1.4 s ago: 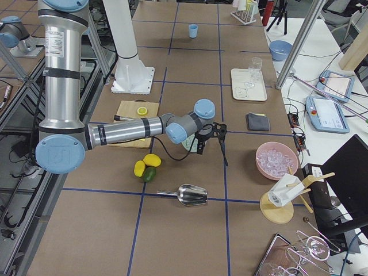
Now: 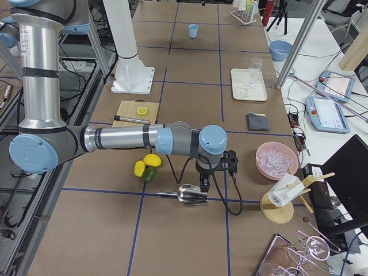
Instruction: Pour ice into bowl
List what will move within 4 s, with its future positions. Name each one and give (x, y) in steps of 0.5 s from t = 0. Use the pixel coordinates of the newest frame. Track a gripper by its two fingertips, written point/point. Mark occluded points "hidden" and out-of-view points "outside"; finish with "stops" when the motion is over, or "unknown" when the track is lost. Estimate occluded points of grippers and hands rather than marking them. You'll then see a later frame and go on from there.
robot's left gripper: (209, 3)/(205, 7) (203, 4)/(199, 7) (200, 4)/(198, 8) outside/(203, 0) outside outside outside outside outside

